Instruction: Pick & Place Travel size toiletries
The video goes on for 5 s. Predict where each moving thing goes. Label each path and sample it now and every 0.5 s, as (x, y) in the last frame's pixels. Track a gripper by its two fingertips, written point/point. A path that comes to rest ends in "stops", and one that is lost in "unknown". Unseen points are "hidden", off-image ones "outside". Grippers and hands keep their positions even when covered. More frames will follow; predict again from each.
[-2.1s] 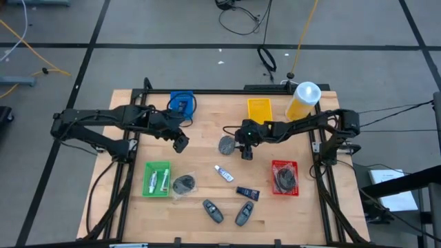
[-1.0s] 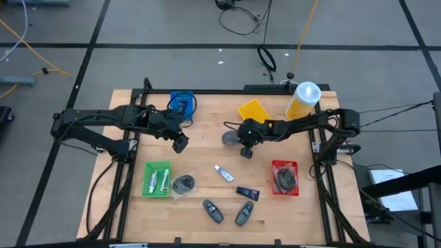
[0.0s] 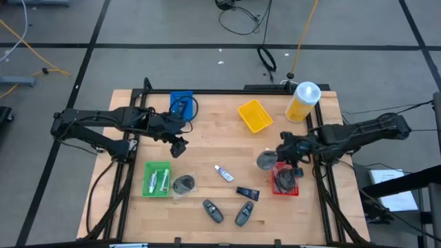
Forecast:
bagged grey scrubber: (267, 160) (285, 172) (284, 173) (283, 175) (281, 176) stops
robot's left gripper: (184, 133)/(189, 142) (185, 140)/(188, 149) (191, 149)/(193, 159) (204, 162)/(203, 173) (217, 189)/(213, 201) (217, 204)/(213, 216) (219, 197)/(216, 208) (214, 188)/(212, 199) (213, 190)/(208, 205) (219, 197)/(211, 213) (218, 205)/(208, 220)
robot's right gripper: (277, 161)/(277, 161) (296, 173)/(296, 173) (291, 173)/(291, 173) (288, 177)/(286, 171) (288, 176)/(286, 169) (287, 176)/(284, 169) (283, 178)/(280, 170) (280, 175)/(279, 167) (277, 172)/(277, 164) stops

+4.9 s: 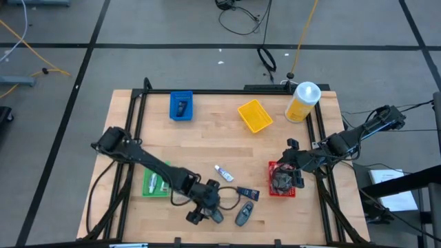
small grey bottle: (213, 211) (213, 211) (215, 210) (218, 209) (220, 207) (222, 204) (230, 185) (239, 163) (242, 154) stops
robot's left gripper: (218, 204)/(209, 219) (218, 204)/(210, 219) (218, 202)/(213, 214) (216, 204)/(214, 212) (218, 206)/(216, 212) (219, 204)/(217, 210) (229, 183)/(229, 189) (235, 164)/(236, 170) (241, 152)/(242, 157) stops
robot's right gripper: (277, 172)/(276, 164) (277, 172)/(276, 164) (277, 172)/(276, 164) (276, 172)/(276, 164) (276, 172)/(275, 165) (273, 174)/(272, 166) (267, 173)/(265, 162) (259, 168)/(256, 151) (249, 160)/(248, 143) (245, 159)/(244, 145) (245, 155)/(245, 145)

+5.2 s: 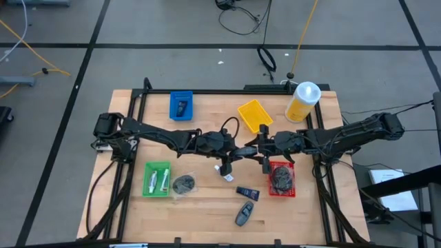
small grey bottle: (244, 152) (247, 145) (257, 122) (259, 113) (257, 116) (256, 119) stops
robot's left gripper: (242, 151)/(243, 157) (236, 138)/(240, 152) (225, 131)/(230, 145) (206, 144)/(212, 154) (200, 156)/(204, 164) (199, 163)/(202, 171) (213, 153)/(213, 162) (224, 153)/(222, 165) (226, 163)/(222, 175) (224, 168)/(220, 177) (218, 174)/(218, 175)
robot's right gripper: (245, 155)/(245, 145) (248, 149)/(249, 139) (255, 125)/(261, 118) (254, 115)/(261, 112) (253, 118)/(260, 113) (251, 117)/(260, 110) (254, 126)/(259, 115) (256, 131)/(261, 119) stops

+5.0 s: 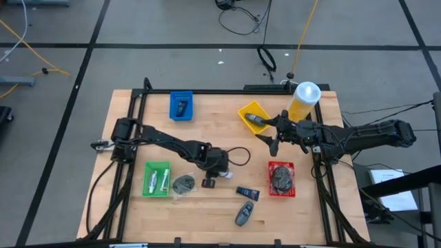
white toothpaste tube: (222, 173) (209, 171) (188, 175) (169, 183) (156, 181) hidden hidden hidden (158, 180) stops
dark navy tube: (248, 193) (248, 193) (248, 193) (248, 193) (248, 193) (248, 193) (248, 193) (248, 192) (247, 185) (241, 168) (234, 149)
robot's left gripper: (218, 174)/(218, 175) (206, 174)/(206, 175) (184, 180)/(184, 181) (166, 187)/(167, 188) (152, 183)/(154, 183) (148, 175)/(157, 176) (159, 179)/(168, 178) (181, 169)/(188, 170) (185, 159)/(193, 161) (187, 153)/(195, 158) (207, 137)/(213, 139)
robot's right gripper: (256, 133)/(260, 122) (256, 150)/(258, 136) (249, 156)/(249, 141) (243, 171)/(242, 157) (239, 182)/(240, 169) (240, 191)/(239, 178) (241, 194)/(240, 181) (245, 197)/(245, 185) (245, 188)/(245, 183) (239, 174)/(239, 171) (233, 150)/(233, 147)

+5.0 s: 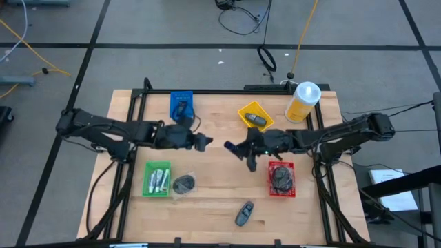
dark navy tube: (234, 149) (234, 147) (234, 145) (234, 143) (233, 142) (232, 141) (209, 121) (189, 107) (183, 105) stops
robot's left gripper: (207, 137)/(213, 139) (224, 138)/(230, 139) (228, 139)/(234, 140) (229, 138)/(234, 138) (231, 138)/(234, 139) (229, 136)/(232, 137) (206, 116)/(209, 116) (180, 93)/(184, 93) (177, 94)/(182, 94) (178, 98)/(186, 100) (188, 118)/(193, 121)
robot's right gripper: (233, 150)/(233, 147) (233, 142)/(234, 139) (232, 143)/(233, 141) (233, 144)/(234, 141) (233, 144)/(234, 141) (233, 146)/(236, 139) (236, 144)/(240, 136) (237, 145)/(241, 137) stops

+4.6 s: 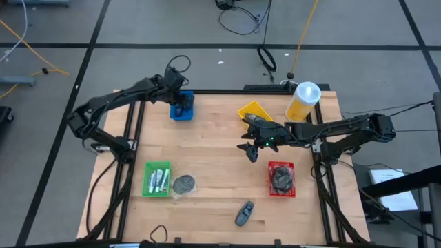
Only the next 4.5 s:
bagged grey scrubber: (184, 185) (184, 185) (184, 185) (184, 185) (183, 185) (181, 185) (187, 183) (212, 162) (226, 147) (227, 140)
robot's left gripper: (180, 100)/(188, 102) (190, 127)/(194, 130) (187, 159)/(192, 166) (187, 169)/(196, 176) (188, 173)/(197, 180) (189, 173)/(193, 178) (197, 174)/(197, 174) (217, 151)/(217, 151) (229, 135)/(229, 135) (233, 130)/(233, 130)
robot's right gripper: (237, 145)/(241, 137) (237, 148)/(241, 139) (237, 148)/(240, 139) (237, 148)/(240, 139) (237, 148)/(240, 139) (237, 148)/(240, 139) (237, 148)/(240, 140) (238, 158)/(240, 149) (235, 153)/(237, 143) (233, 145)/(236, 137)

